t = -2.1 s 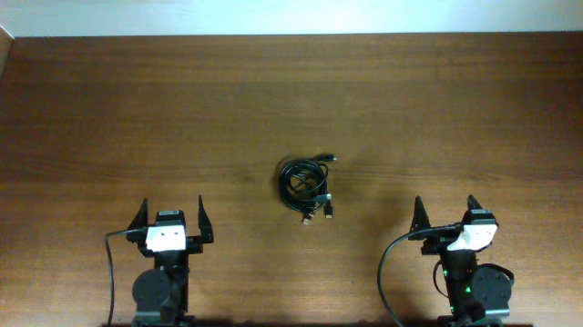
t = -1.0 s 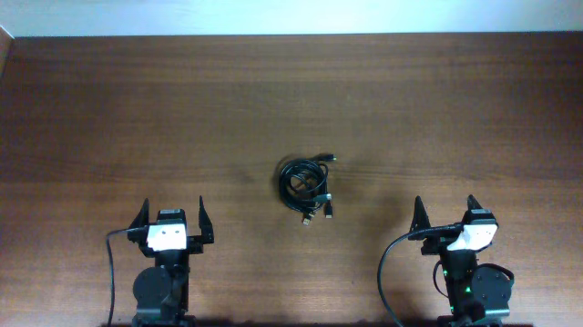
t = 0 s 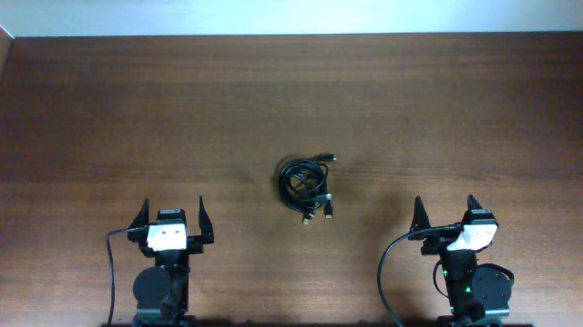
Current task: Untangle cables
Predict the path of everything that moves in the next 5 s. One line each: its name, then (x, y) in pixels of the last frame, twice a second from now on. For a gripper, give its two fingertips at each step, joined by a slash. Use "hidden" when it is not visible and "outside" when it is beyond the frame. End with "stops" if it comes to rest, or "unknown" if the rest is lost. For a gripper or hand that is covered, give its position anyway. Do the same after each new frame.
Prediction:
robot's left gripper: (150, 200)/(200, 198) (150, 200)/(200, 198) (150, 200)/(200, 198) (149, 200)/(200, 198) (149, 200)/(200, 198) (149, 200)/(200, 198) (150, 201)/(200, 199) (143, 200)/(197, 199) (132, 199)/(190, 199) (122, 184)/(184, 185) (122, 187)/(185, 190)
robot's right gripper: (419, 198)/(466, 197) (419, 198)/(466, 197) (419, 198)/(466, 197) (419, 198)/(466, 197) (419, 198)/(466, 197) (419, 198)/(466, 197) (419, 198)/(466, 197) (419, 198)/(466, 197) (419, 198)/(466, 197) (418, 198)/(466, 198) (426, 227)/(479, 218)

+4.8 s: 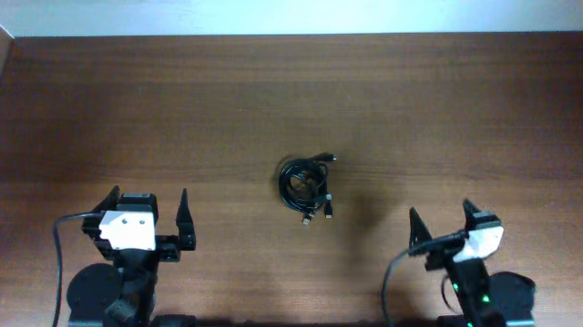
thick black cable: (304, 185) (304, 185) (304, 185) (304, 185) (304, 185) (304, 185) (311, 186) (321, 150) (327, 125) (331, 125) (335, 124)
thin black cable: (306, 187) (306, 187) (306, 187) (306, 187) (306, 187) (306, 187) (314, 188) (324, 154) (330, 133) (336, 136) (341, 138)
short black cable: (308, 186) (308, 186) (308, 186) (308, 186) (308, 186) (308, 186) (316, 186) (325, 154) (332, 134) (338, 138) (343, 139)
robot's left gripper: (121, 187)/(184, 190) (117, 178)/(182, 183) (149, 135)/(208, 152) (168, 115)/(221, 131) (279, 130)/(311, 150) (282, 155)/(300, 173) (305, 167)/(305, 167) (312, 120)/(312, 120) (310, 105)/(310, 105) (315, 101)/(315, 101) (317, 101)/(317, 101)
robot's right gripper: (413, 209)/(462, 201) (432, 228)/(486, 220) (417, 160)/(468, 151) (419, 159)/(470, 151) (419, 156)/(468, 155) (419, 164)/(469, 163) (419, 165)/(469, 164) (409, 166)/(457, 165) (370, 136)/(390, 133) (370, 133)/(393, 143) (371, 122)/(398, 139)

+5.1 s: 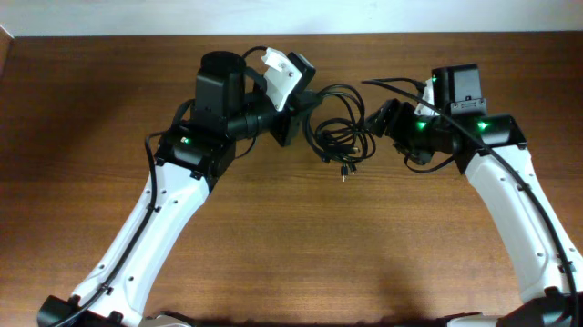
thick black cable: (335, 123) (340, 119) (341, 120) (324, 110) (271, 103) (245, 121) (272, 131) (275, 128) (274, 125) (277, 133) (299, 150)
thin black cable: (342, 136) (344, 130) (346, 127) (355, 117) (354, 114) (326, 136) (309, 147) (314, 146) (310, 134) (313, 141) (327, 139)
short black cable: (343, 138) (347, 131) (349, 128) (368, 123) (400, 128) (393, 148) (361, 159) (358, 162) (343, 152) (340, 153) (334, 154)
robot's left gripper: (319, 98)/(319, 98) (326, 92)/(326, 92) (326, 92)/(326, 92) (323, 94)/(323, 94) (205, 70)/(205, 70) (152, 72)/(152, 72) (262, 75)/(262, 75) (266, 59)/(266, 59) (260, 60)/(260, 60) (241, 61)/(241, 61) (282, 118)/(284, 118)
robot's right gripper: (367, 123)/(393, 141) (372, 126)/(372, 126) (365, 116)/(379, 130) (377, 128)/(377, 128) (472, 139)/(472, 139) (466, 148)/(466, 148) (378, 140)/(401, 149) (323, 149)/(341, 157) (312, 141)/(323, 148) (318, 147)/(318, 147) (325, 100)/(325, 100)

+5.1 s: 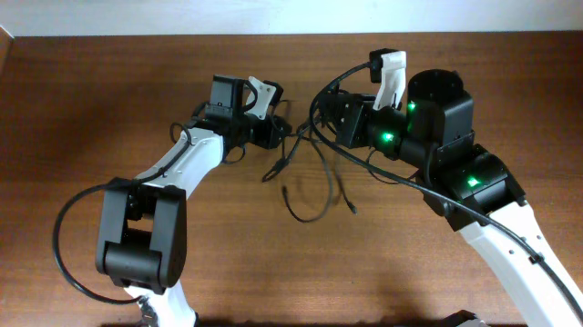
thick black cable: (302, 153) (328, 144) (347, 151) (337, 153) (297, 139) (282, 134) (306, 144) (315, 146) (340, 153) (354, 157) (345, 151)
thin black cable: (329, 139) (346, 135) (365, 145) (355, 146) (313, 133) (297, 129) (322, 136) (331, 139) (361, 148) (378, 152) (369, 144)
short black cable: (333, 154) (342, 149) (364, 158) (358, 159) (318, 148) (301, 145) (320, 153) (329, 156) (358, 168) (375, 175) (366, 170)
robot's left gripper: (279, 123)/(292, 128) (305, 87)/(322, 111) (242, 142)/(280, 153) (317, 87)/(337, 125) (337, 125)/(338, 125) (250, 97)/(250, 97) (308, 113)/(308, 113) (310, 111)/(310, 111) (344, 114)/(344, 115) (234, 71)/(248, 84) (315, 118)/(325, 130)
robot's right gripper: (324, 101)/(324, 101) (375, 94)/(375, 94) (393, 93)/(393, 93) (366, 98)/(366, 98) (364, 94)/(364, 94) (425, 110)/(429, 113) (350, 116)/(363, 116) (359, 122)/(372, 125) (395, 132)/(395, 132) (428, 133)/(428, 133) (382, 125)/(382, 125)

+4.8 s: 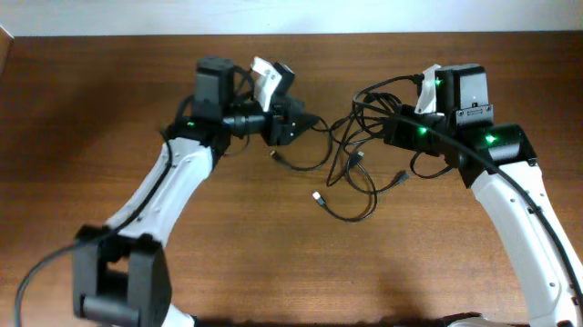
thick black cable: (345, 151) (344, 152) (343, 153) (343, 152) (336, 147) (324, 139) (327, 134) (341, 134) (347, 142) (304, 133) (244, 142)
thin black cable: (370, 144) (366, 145) (364, 145) (364, 145) (357, 148) (346, 153) (374, 150) (371, 152) (355, 160) (347, 149) (333, 150)
short black cable: (367, 170) (364, 171) (362, 171) (361, 171) (355, 171) (344, 171) (373, 160) (371, 162) (356, 172) (358, 156) (334, 172)
robot's left gripper: (303, 103)/(317, 118) (334, 123)/(334, 123) (336, 122)/(339, 128) (342, 124)/(342, 124) (337, 122)/(342, 131) (296, 104)/(296, 104) (115, 81)/(118, 82) (326, 113)/(332, 133) (360, 131)/(360, 134) (277, 97)/(277, 97) (151, 78)/(151, 78)
robot's right gripper: (387, 124)/(387, 124) (377, 128)/(377, 128) (377, 129)/(377, 129) (374, 130)/(374, 130) (373, 129)/(373, 130) (390, 137)/(390, 137) (457, 148)/(457, 148) (388, 135)/(388, 135) (369, 146)/(369, 146) (418, 145)/(418, 145) (421, 155)/(435, 160)

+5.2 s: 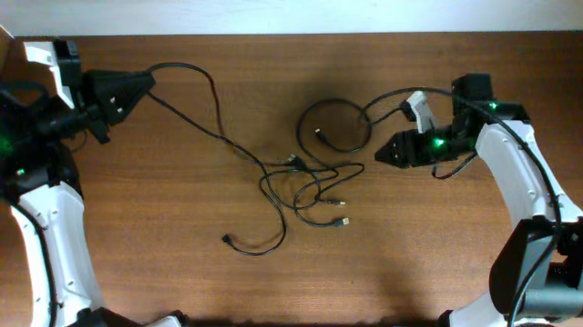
thick black cable: (221, 154) (244, 153) (250, 153) (232, 132) (199, 122) (176, 129) (209, 146) (249, 160) (267, 158) stops
thin black cable: (324, 158) (326, 158) (326, 158) (339, 153) (351, 153) (356, 157) stops
short black cable: (315, 191) (317, 194) (317, 196) (345, 192) (346, 187) (334, 165) (446, 137) (561, 211) (557, 236) hidden hidden
robot's left gripper: (153, 79)/(153, 79) (200, 68)/(200, 68) (199, 68)/(199, 68) (196, 64)/(196, 64) (78, 52)/(78, 52) (113, 58)/(113, 58) (190, 88)/(190, 89) (201, 94)/(202, 97) (201, 96)/(202, 97) (195, 83)/(209, 110) (174, 82)/(208, 106)
robot's right gripper: (378, 155)/(392, 154) (301, 176)/(324, 175) (309, 182)/(323, 187) (328, 202)/(328, 202) (471, 176)/(471, 176) (342, 146)/(342, 146) (579, 41)/(579, 41) outside outside (456, 107)/(505, 116) (335, 89)/(369, 83)

